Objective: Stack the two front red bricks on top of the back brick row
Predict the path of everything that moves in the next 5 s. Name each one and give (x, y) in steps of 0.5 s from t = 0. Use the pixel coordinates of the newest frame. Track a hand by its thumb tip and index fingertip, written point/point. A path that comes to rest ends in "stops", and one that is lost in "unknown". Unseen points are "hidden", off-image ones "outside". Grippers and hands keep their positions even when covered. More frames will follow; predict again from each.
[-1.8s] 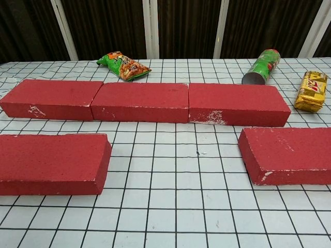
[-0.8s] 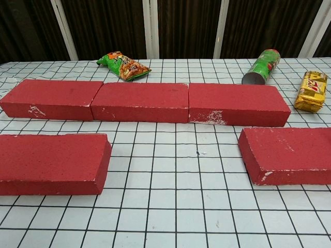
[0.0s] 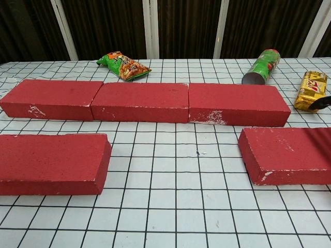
red brick with chipped edges: (309, 154) (309, 154) (309, 154) (308, 152) (303, 117) (266, 78) (211, 73) (190, 80) (193, 83) (196, 85) (198, 87)
right robot hand: (330, 159)/(309, 109) (328, 171)/(296, 119) (324, 176)/(290, 125) (320, 172)/(290, 125) (314, 135)/(289, 90) (270, 91)/(256, 54) (210, 83)/(206, 54) (188, 88)/(188, 61) (190, 91)/(190, 64) (193, 93)/(193, 66) (195, 94)/(195, 67)

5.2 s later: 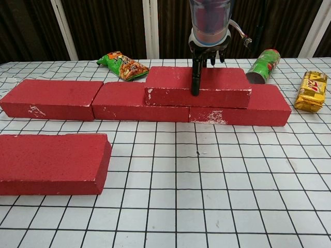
red brick: (37, 163) (37, 163) (37, 163) (37, 163) (37, 163) (37, 163) (37, 163) (37, 163) (37, 163) (37, 163) (33, 146)
left robot hand: outside outside outside outside outside outside outside (1, 168)/(25, 111) (7, 187)/(50, 131) (16, 187)/(56, 136) (13, 168)/(51, 120)
right robot hand: (195, 95)/(195, 68) (195, 97)/(195, 67) (194, 93)/(195, 65) (200, 76)/(199, 46) (275, 45)/(279, 16) outside outside outside outside outside outside

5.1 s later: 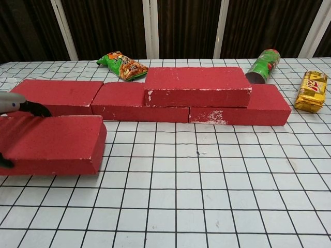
red brick: (33, 144) (30, 90) (42, 62) (57, 64) (77, 74) (90, 83) (94, 84) stops
left robot hand: (12, 165)/(50, 117) (6, 103)/(46, 68) (21, 72)/(55, 44) (38, 72)/(69, 46) (60, 81)/(87, 57) (73, 90)/(101, 65) (80, 91)/(105, 66) (83, 92)/(108, 66) stops

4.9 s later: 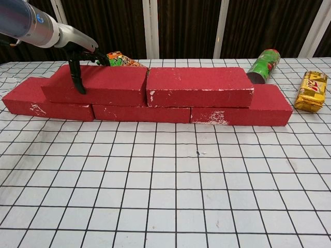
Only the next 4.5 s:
left robot hand: (84, 93)/(109, 67) (72, 80)/(99, 49) (25, 87)/(55, 52) (7, 96)/(36, 60) (11, 107)/(42, 74) (19, 114)/(48, 79) (25, 116)/(52, 79) (23, 115)/(52, 79) (0, 101)/(12, 64) outside

